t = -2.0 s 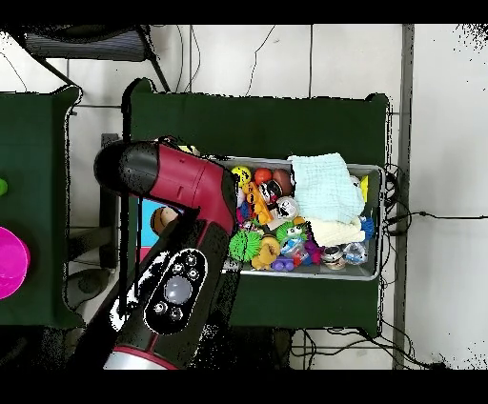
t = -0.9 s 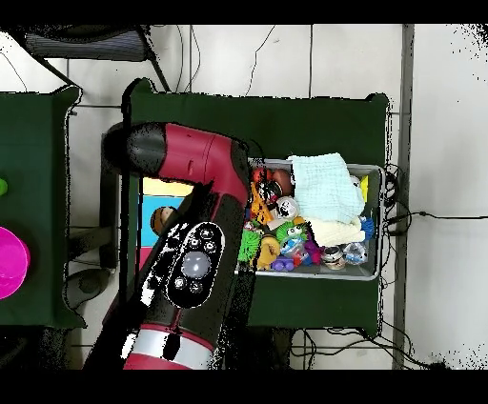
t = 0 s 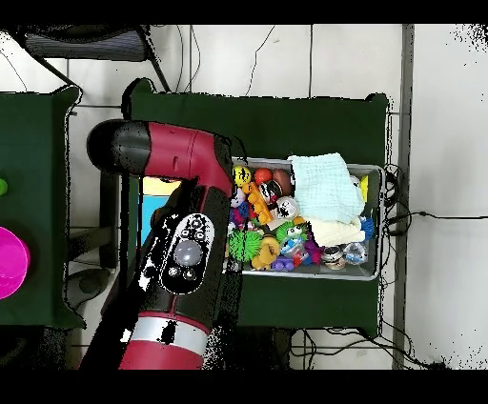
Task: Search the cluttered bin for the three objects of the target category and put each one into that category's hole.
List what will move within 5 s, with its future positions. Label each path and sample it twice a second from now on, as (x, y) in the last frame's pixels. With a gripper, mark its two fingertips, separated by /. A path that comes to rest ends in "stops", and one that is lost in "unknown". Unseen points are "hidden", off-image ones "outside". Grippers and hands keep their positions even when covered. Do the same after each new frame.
multicolored spiky ball: hidden hidden hidden (156, 170) (152, 167) (147, 164) (145, 163) (147, 163) (151, 164) (162, 166) (169, 167)
gripper: (178, 145)/(178, 145) (177, 150)/(177, 150) (173, 152)/(173, 152) (164, 159)/(164, 159) (163, 159)/(163, 159) (165, 156)/(165, 156) (164, 156)/(164, 156) (167, 161)/(167, 161) (168, 165)/(168, 165) (168, 170)/(168, 170) (165, 171)/(165, 171)

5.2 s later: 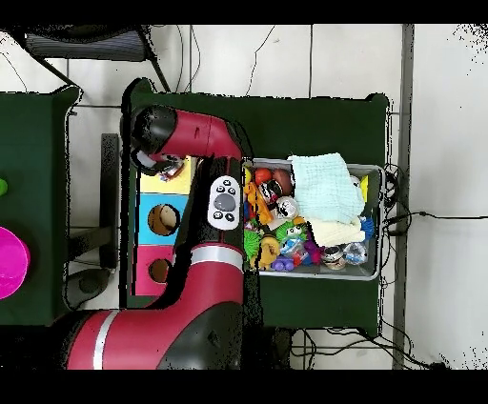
gripper: (166, 171)/(166, 171) (170, 168)/(170, 168) (175, 165)/(175, 165) (176, 162)/(176, 162) (174, 157)/(174, 157) (172, 134)/(172, 134) (164, 122)/(164, 122) (165, 128)/(165, 128) (171, 144)/(171, 144) (174, 147)/(174, 147) (173, 153)/(173, 153)

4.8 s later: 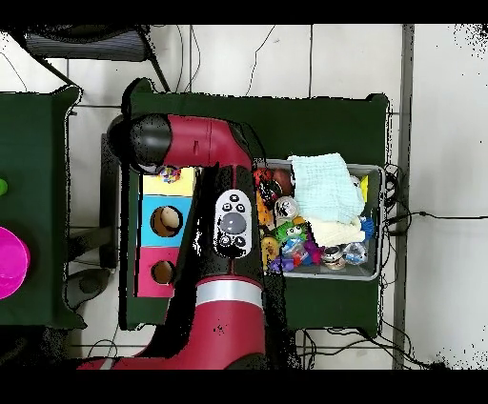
gripper: (173, 152)/(173, 152) (174, 164)/(174, 164) (173, 175)/(173, 175) (171, 172)/(171, 172) (170, 175)/(170, 175) (171, 178)/(171, 178) (175, 176)/(175, 176) (173, 165)/(173, 165) (170, 166)/(170, 166) (162, 164)/(162, 164) (158, 144)/(158, 144)

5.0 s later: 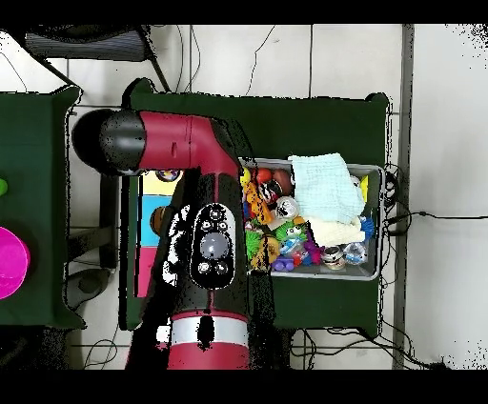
gripper: (160, 141)/(160, 141) (196, 114)/(196, 114) (232, 102)/(237, 107) (248, 107)/(262, 119) (252, 138)/(264, 150) (251, 164)/(262, 176) (255, 183)/(266, 194) (264, 192)/(274, 203) (262, 204)/(271, 215) (251, 216)/(261, 227) (247, 222)/(256, 233)

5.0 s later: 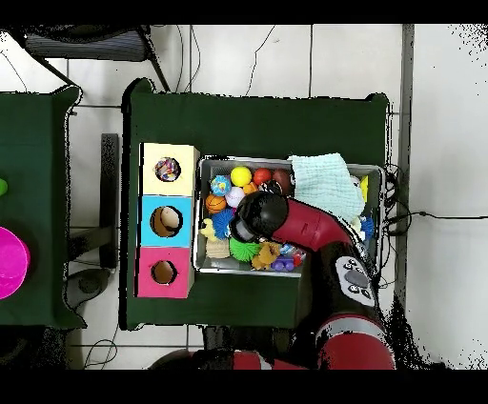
gripper: (246, 223)/(256, 233) (247, 221)/(256, 231) (250, 230)/(254, 235) (250, 233)/(250, 233) (246, 227)/(247, 227) (238, 220)/(238, 220) (229, 209)/(229, 210) (220, 205)/(220, 206) (215, 206)/(215, 206) (221, 206)/(221, 206) (236, 217)/(236, 217)

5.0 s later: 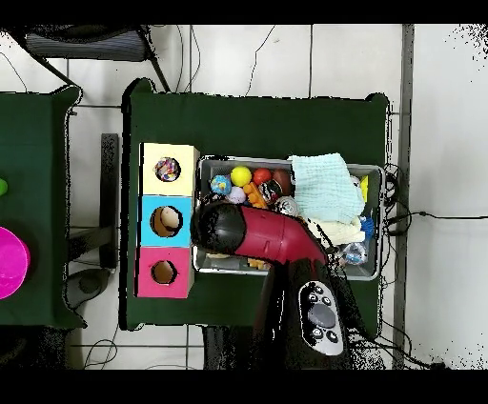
gripper: (230, 212)/(230, 213) (243, 222)/(243, 222) (249, 220)/(260, 230) (254, 203)/(264, 213) (255, 201)/(262, 208) (246, 209)/(246, 209) (244, 216)/(244, 216) (244, 214)/(244, 214) (243, 212)/(243, 212) (237, 197)/(237, 197) (202, 167)/(202, 167)

